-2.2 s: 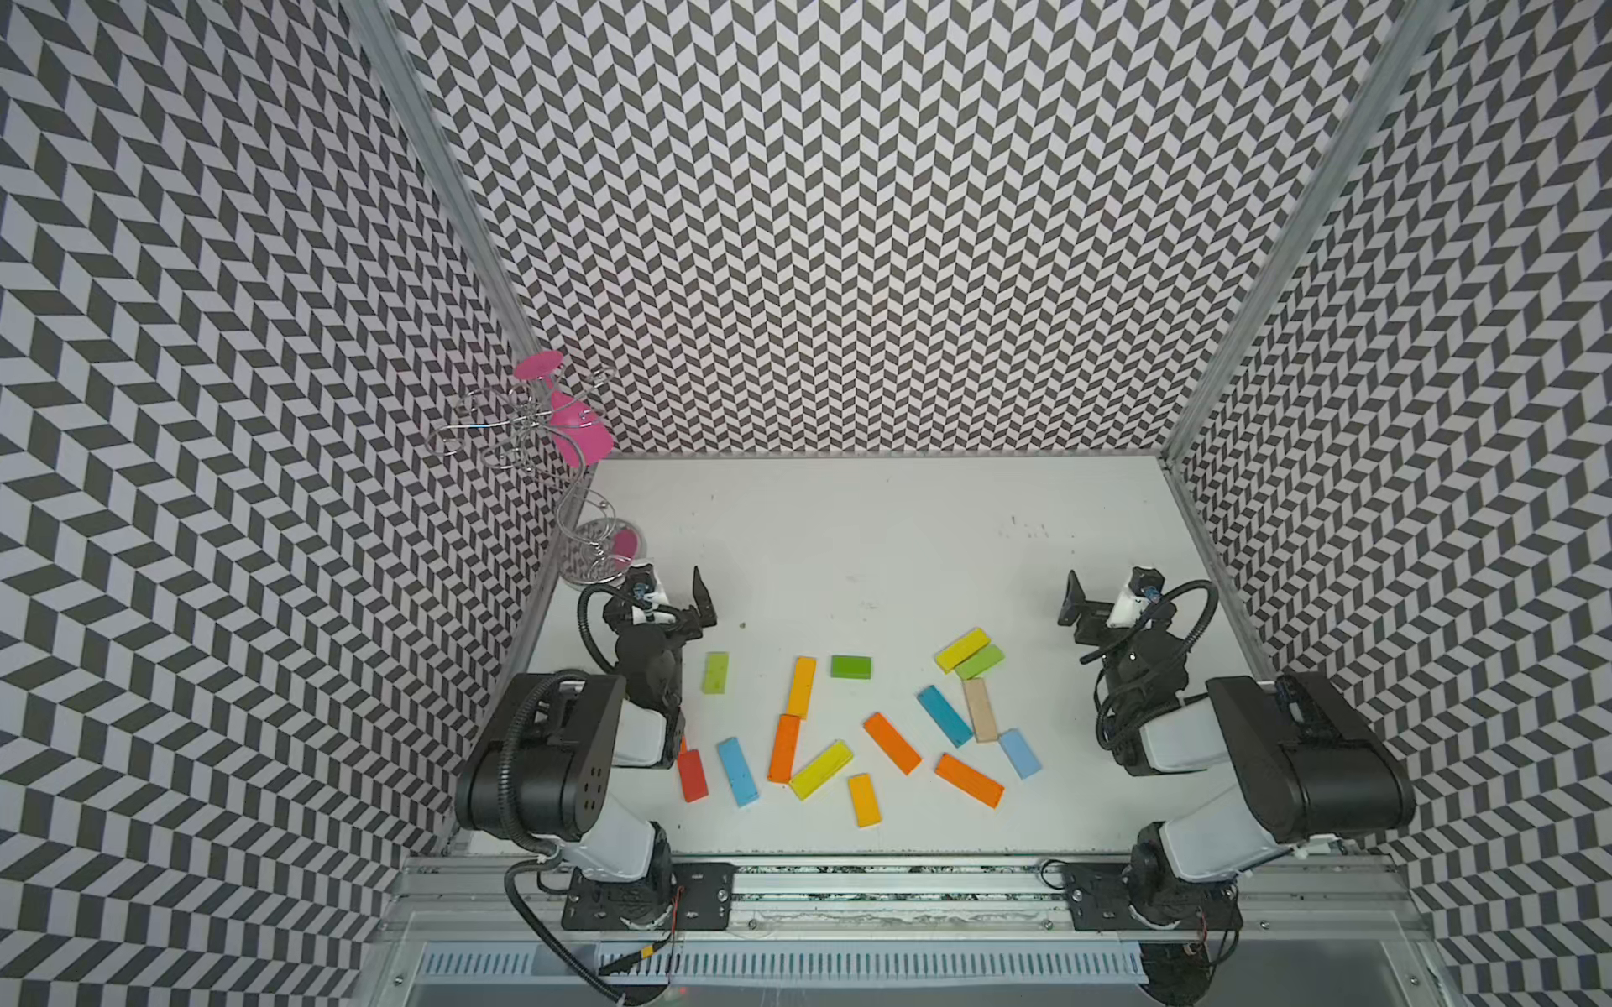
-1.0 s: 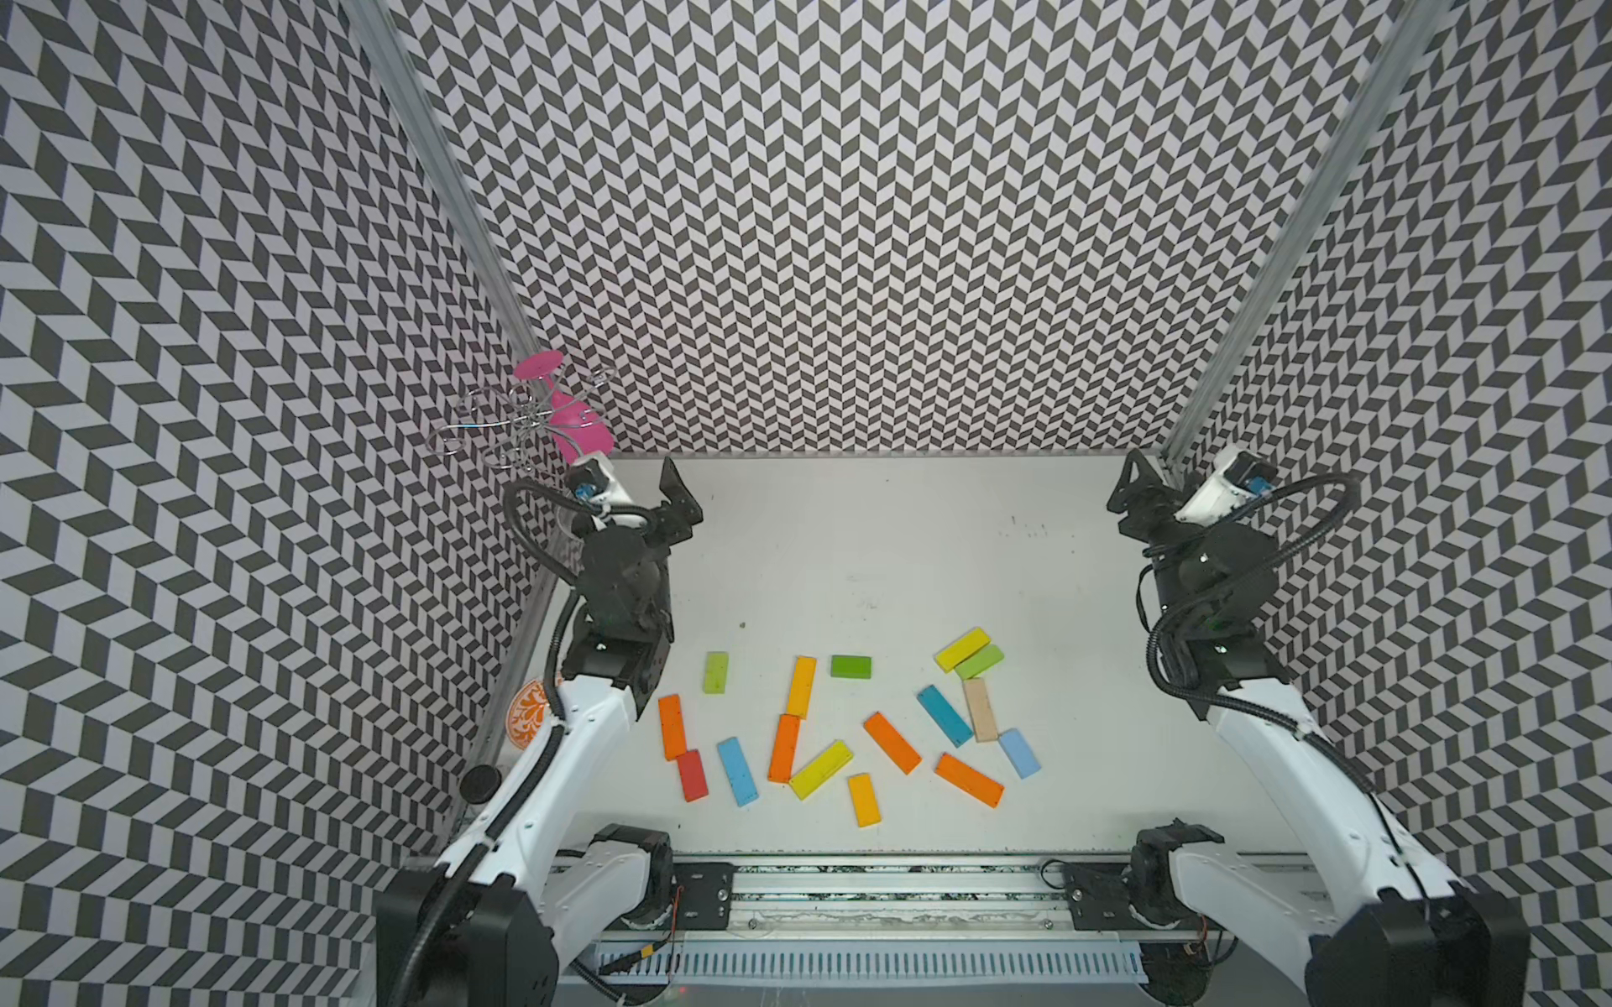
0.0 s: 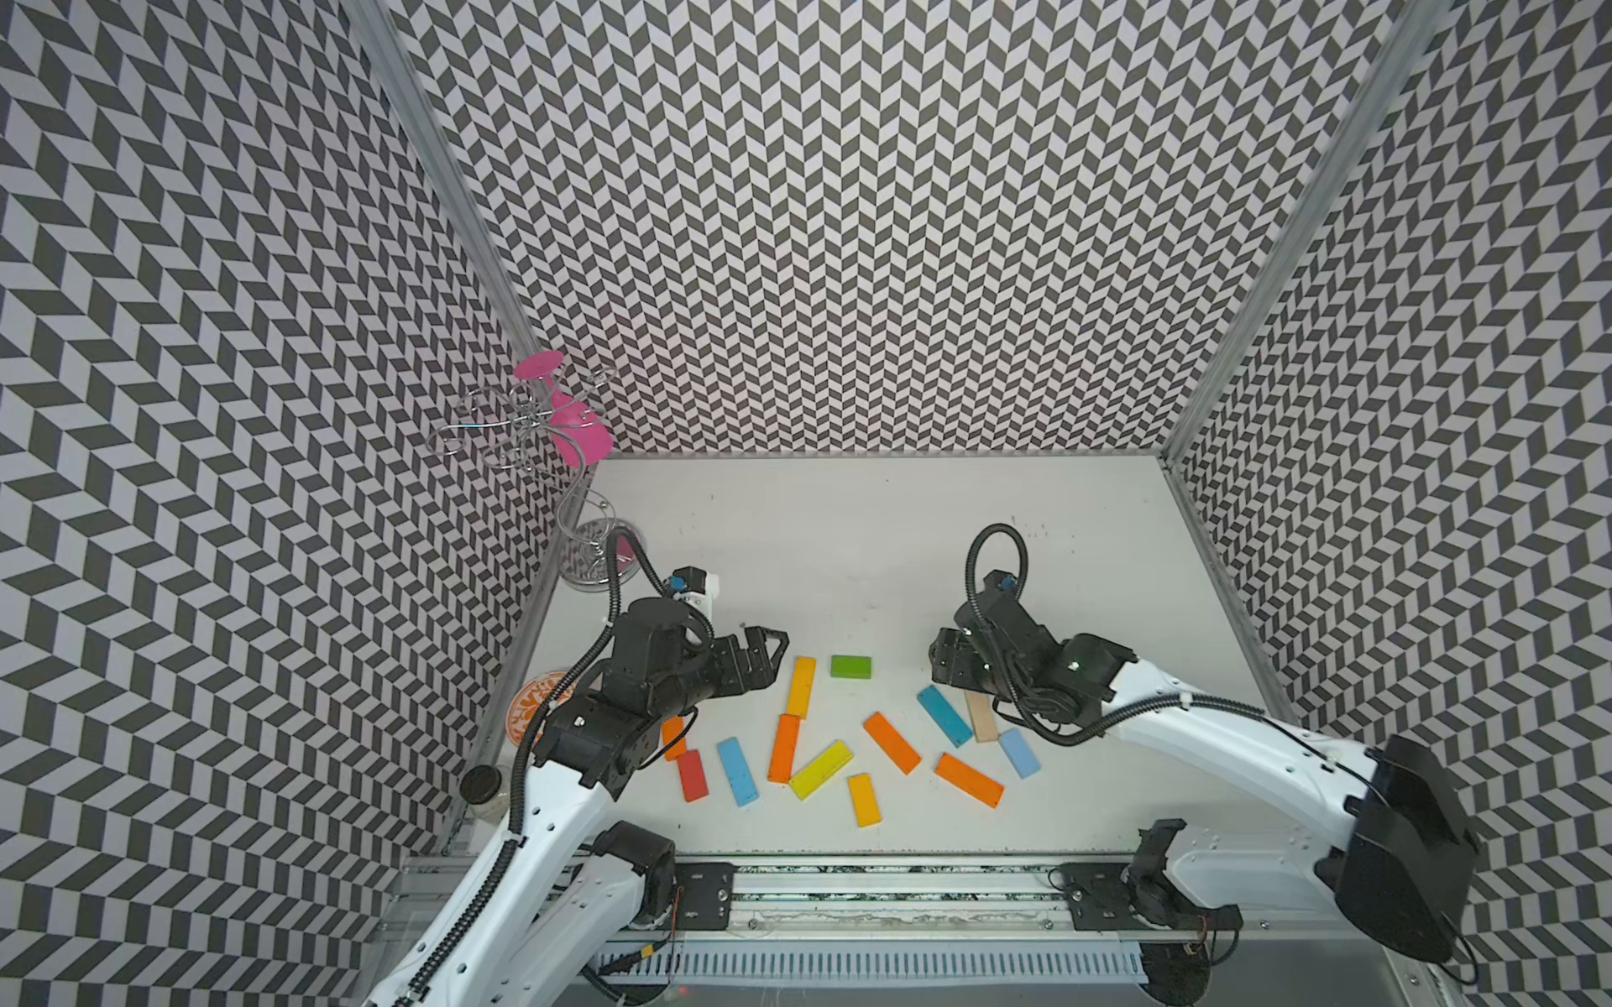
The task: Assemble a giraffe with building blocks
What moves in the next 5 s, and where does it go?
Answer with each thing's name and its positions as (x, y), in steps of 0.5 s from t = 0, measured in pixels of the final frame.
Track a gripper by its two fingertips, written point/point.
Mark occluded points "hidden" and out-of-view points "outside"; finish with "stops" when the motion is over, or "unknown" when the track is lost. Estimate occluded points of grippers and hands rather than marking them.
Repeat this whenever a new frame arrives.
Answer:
dark green block: (851, 667) (851, 667) hidden hidden hidden hidden hidden (934, 549) stops
left gripper: (771, 677)/(788, 637) (769, 698)/(791, 654) (743, 692)/(763, 632) (743, 692)/(762, 633) (758, 685)/(776, 629) (778, 675)/(796, 622) (815, 665)/(835, 620) (836, 660)/(859, 619) (834, 665)/(857, 621) (830, 684)/(854, 639) (832, 707)/(860, 667)
right gripper: (934, 670)/(970, 680) (878, 661)/(914, 665) (829, 675)/(870, 678) (821, 677)/(863, 680) (848, 637)/(885, 640) (882, 582)/(917, 587) (900, 561)/(942, 563) (909, 550)/(961, 550) (911, 549)/(967, 557) (915, 573)/(961, 605) (925, 612)/(967, 652)

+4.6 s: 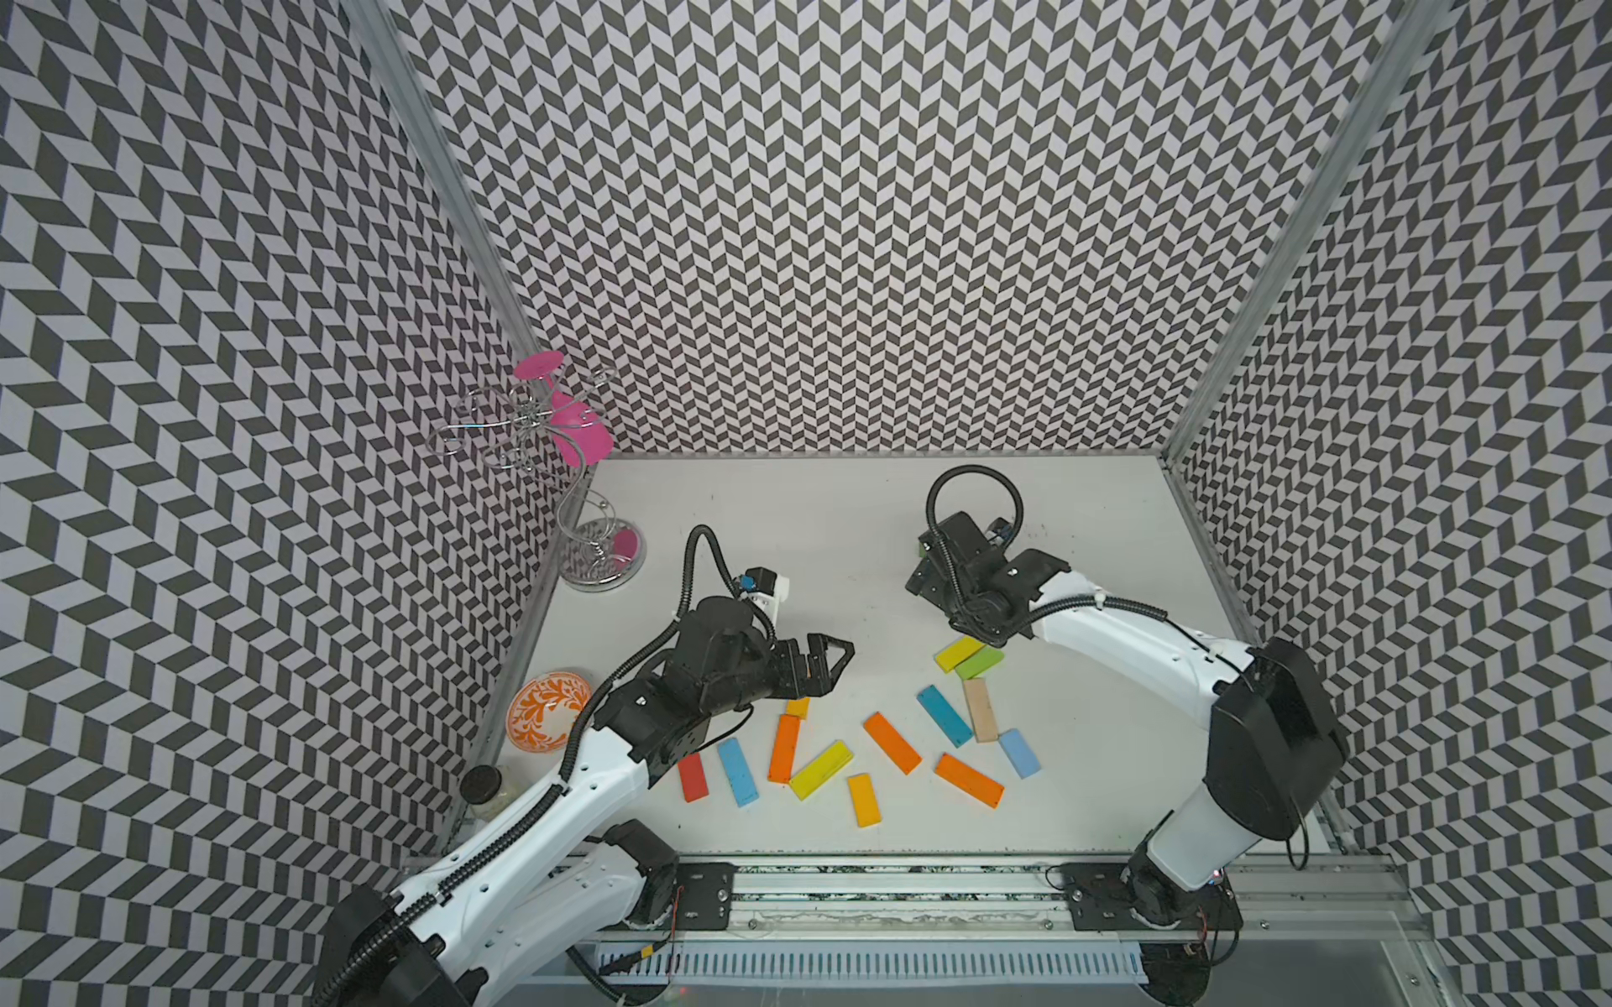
yellow block: (962, 647) (962, 651) (962, 652) (962, 652) (960, 650) (958, 648) (965, 633) (973, 613) (975, 586) stops
left gripper: (829, 690)/(854, 647) (832, 711)/(861, 672) (835, 720)/(865, 684) (836, 720)/(866, 685) (836, 722)/(866, 685) (840, 702)/(873, 663) (835, 686)/(864, 646) (830, 673)/(855, 633) (837, 663)/(862, 628) (839, 655)/(865, 620) (842, 647)/(867, 612)
right gripper: (912, 587)/(957, 624) (928, 619)/(970, 659) (939, 633)/(976, 672) (945, 636)/(976, 671) (947, 635)/(975, 668) (943, 632)/(975, 661) (947, 621)/(985, 642) (953, 605)/(995, 617) (955, 586)/(995, 589) stops

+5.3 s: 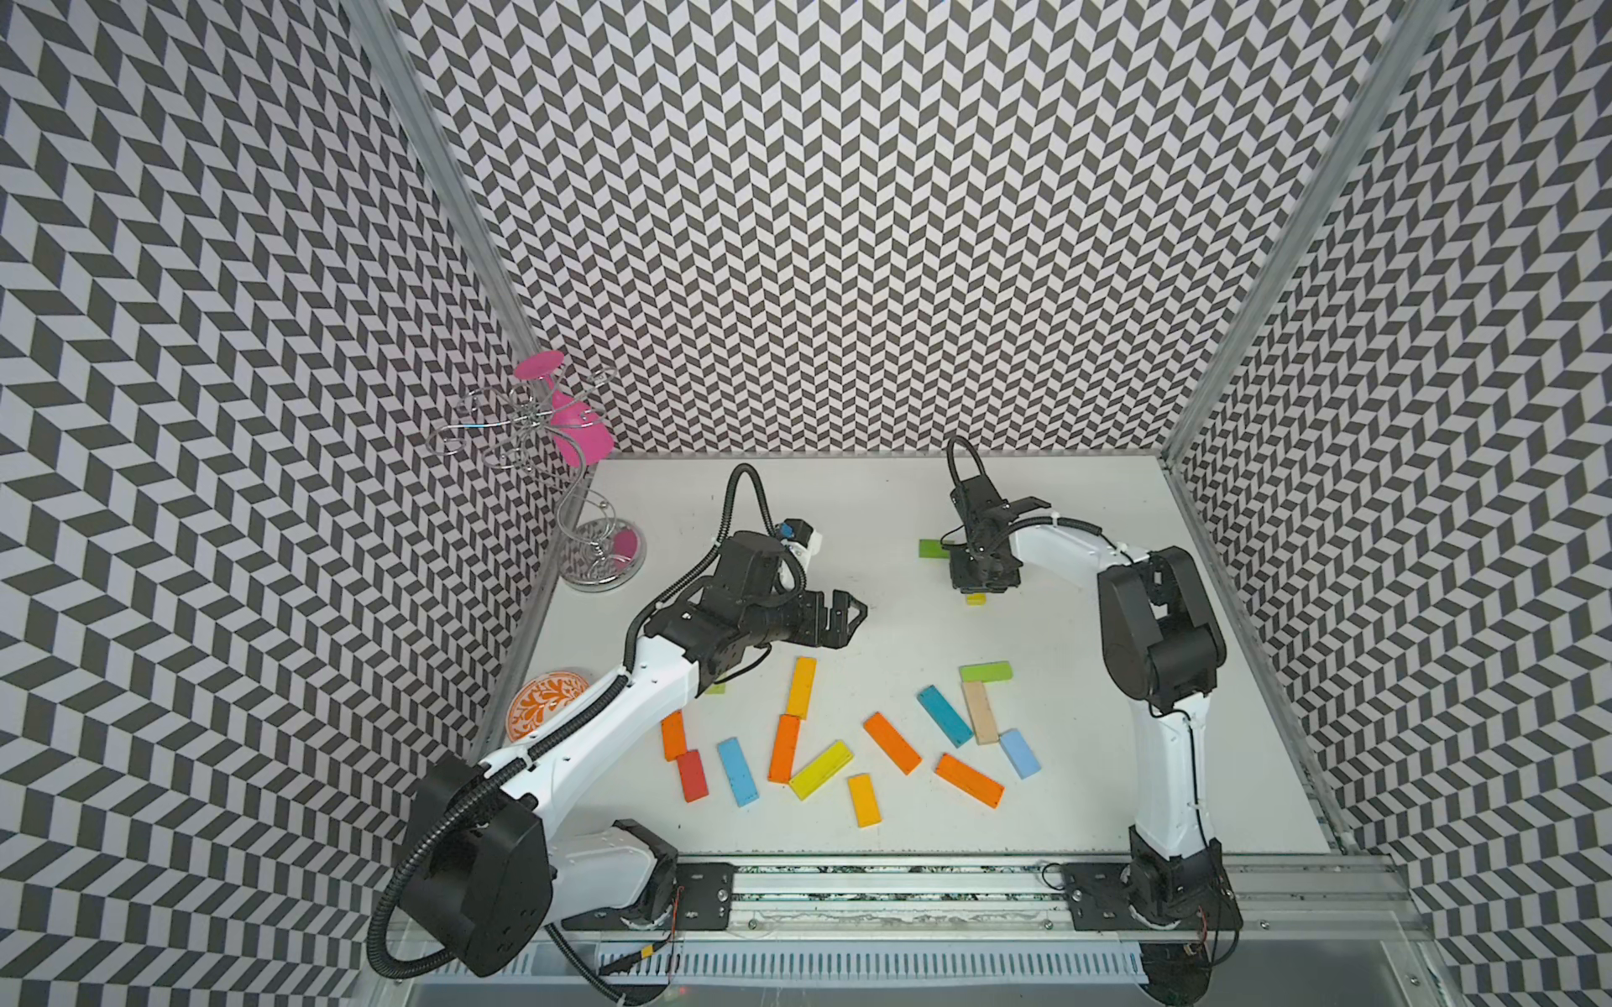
left gripper: (844, 642)/(869, 607) (846, 639)/(869, 604) (846, 639)/(869, 604) (846, 639)/(869, 604) (846, 639)/(869, 604) (846, 639)/(869, 604) (846, 639)/(869, 604) (845, 645)/(871, 609) (851, 680)/(880, 639) (858, 712)/(887, 676) (856, 714)/(885, 679)
right gripper: (957, 584)/(992, 584) (952, 574)/(987, 574) (952, 575)/(987, 575) (952, 577)/(987, 577) (951, 575)/(986, 575) (947, 569)/(982, 569) (946, 567)/(984, 568) (951, 554)/(1002, 559) (992, 594)/(1038, 608) (971, 688)/(1021, 699) (966, 715)/(1015, 722)

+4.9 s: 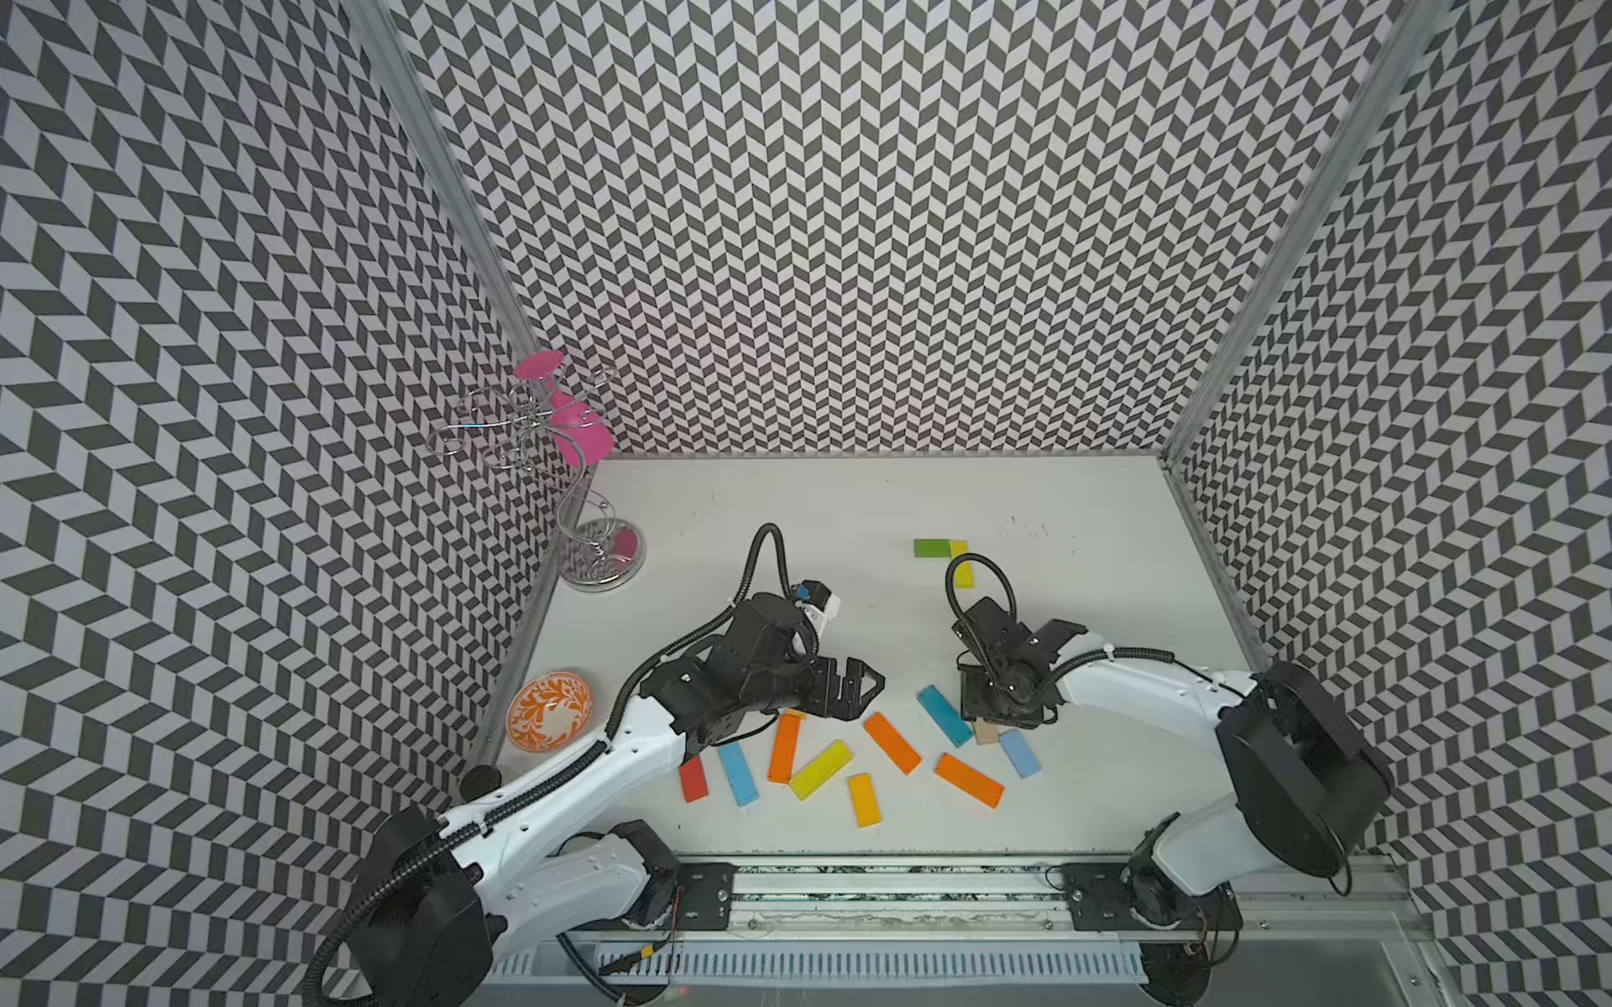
natural wood block: (980, 710) (987, 715) (972, 589) (970, 617) (970, 622) (970, 622) (972, 614) (967, 609) (967, 609) (967, 609) hidden
right gripper: (965, 715)/(1017, 723) (970, 715)/(1007, 717) (957, 592)/(995, 597) (955, 614)/(990, 614) (950, 619)/(995, 619) (952, 619)/(992, 619) (955, 612)/(992, 612) (952, 607)/(990, 607) (946, 607)/(998, 605) (961, 614)/(1019, 616) (950, 662)/(1010, 657)

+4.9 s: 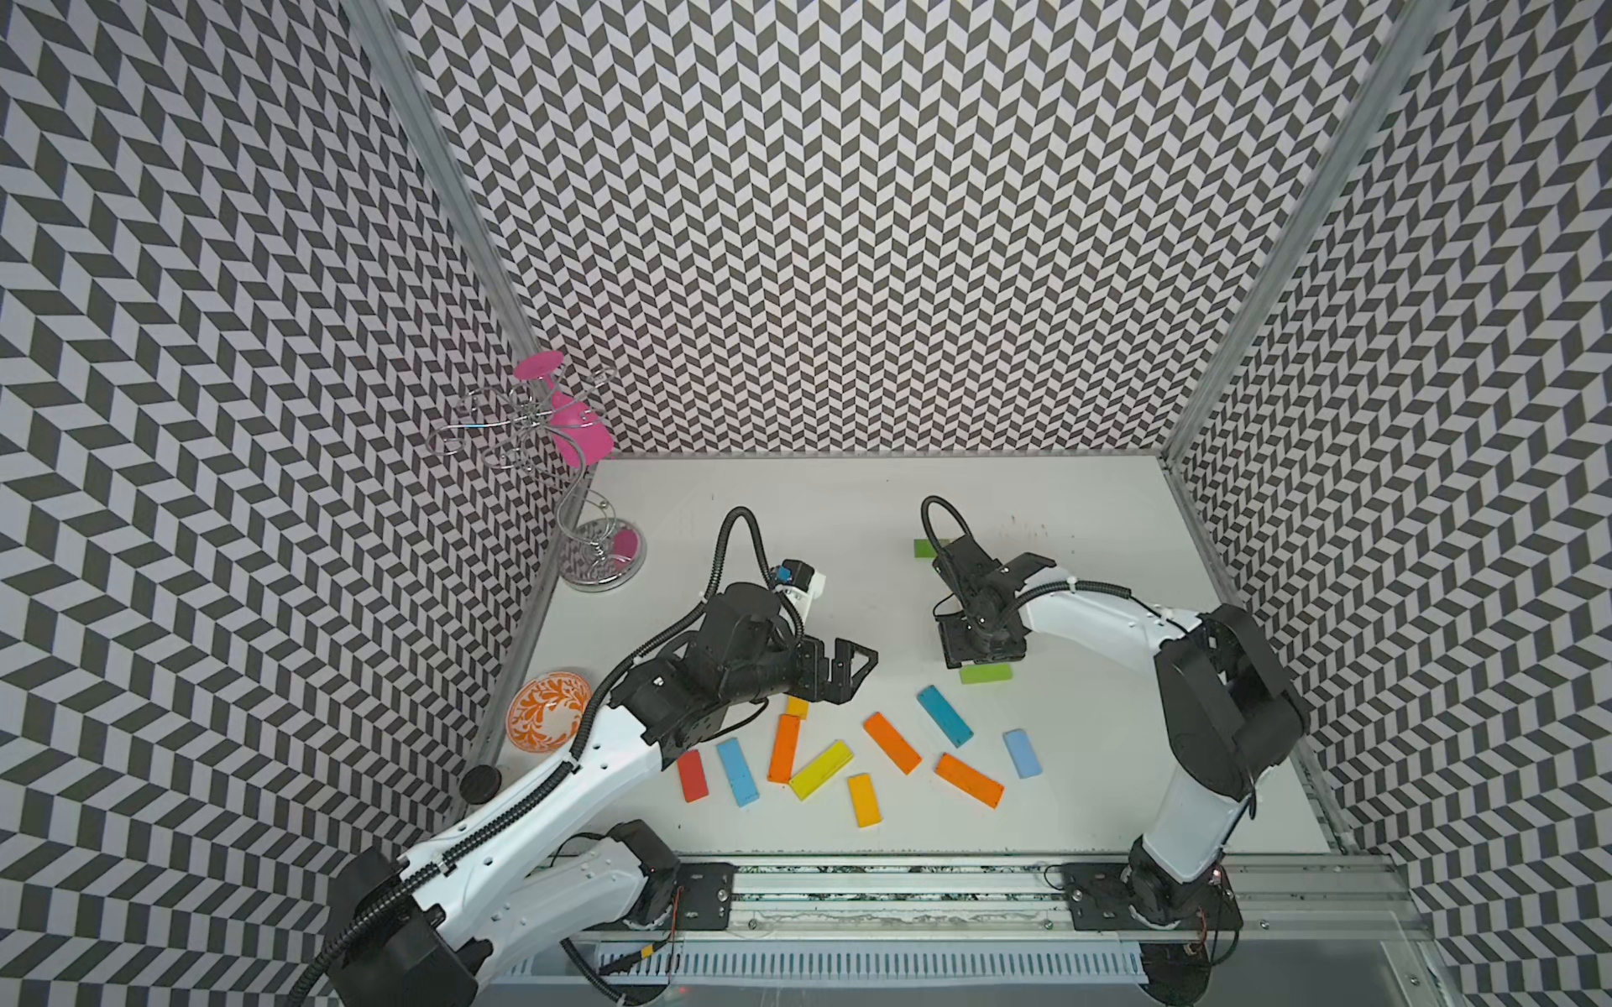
lime green block: (987, 672) (987, 672) (1023, 714) (1035, 728) stops
teal block: (944, 715) (944, 715) (944, 715) (944, 715) (944, 715) (944, 717) hidden (977, 672) stops
left gripper: (849, 697)/(879, 655) (844, 702)/(874, 657) (842, 706)/(872, 663) (847, 713)/(877, 670) (853, 719)/(883, 678) (855, 720)/(886, 680) (858, 720)/(888, 681) (861, 720)/(889, 682) (865, 720)/(898, 682) stops
right gripper: (950, 662)/(1010, 657) (952, 665)/(1007, 660) (990, 706)/(1047, 701) (966, 723)/(1020, 712) (934, 734)/(984, 714) (934, 735)/(971, 716) (953, 704)/(987, 698) (962, 685)/(998, 685) stops

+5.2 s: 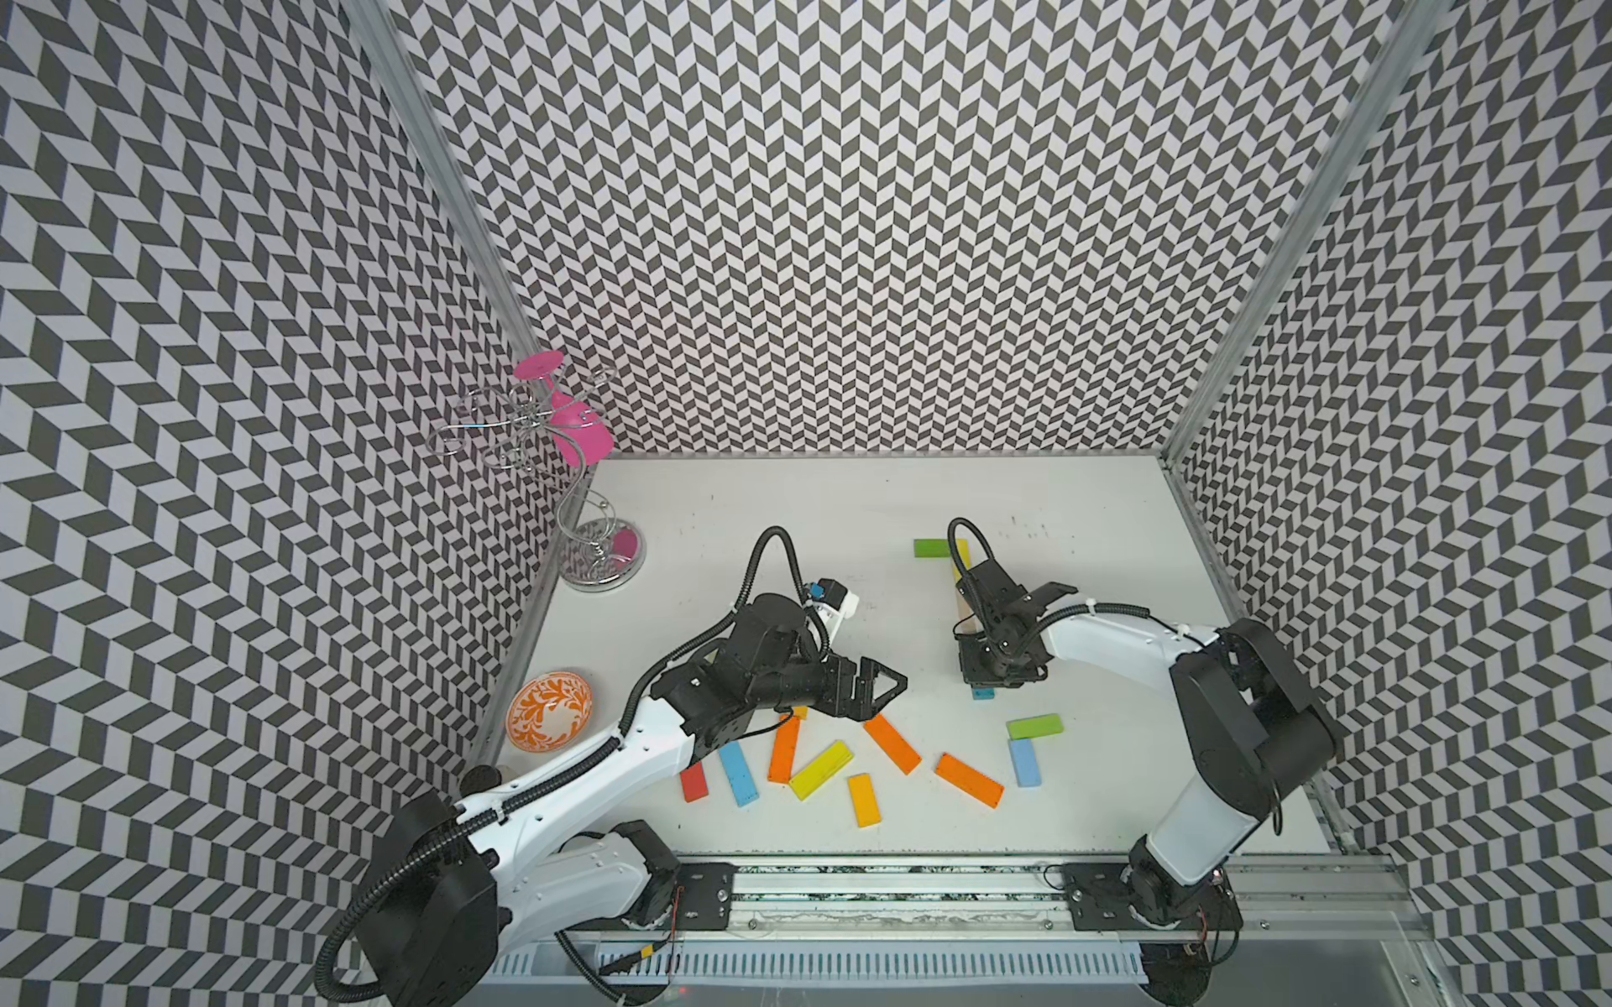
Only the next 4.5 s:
orange block: (970, 778) (970, 778) (970, 778) (970, 778) (970, 778) (970, 778) (970, 778) (970, 779) (996, 724) (1035, 626)
left gripper: (871, 717)/(907, 680) (871, 717)/(907, 680) (869, 712)/(904, 675) (865, 712)/(900, 675) (859, 712)/(894, 675) (835, 739)/(873, 695) (825, 749)/(863, 704) (824, 750)/(861, 707) (839, 755)/(880, 712) (865, 762)/(910, 719)
right gripper: (965, 680)/(1003, 680) (965, 675)/(1003, 675) (962, 670)/(1000, 670) (966, 651)/(1007, 654) (972, 624)/(1017, 632) (969, 723)/(1014, 725) (948, 788)/(995, 772) (943, 797)/(987, 768) (981, 726)/(1013, 724) (1025, 614)/(1055, 647)

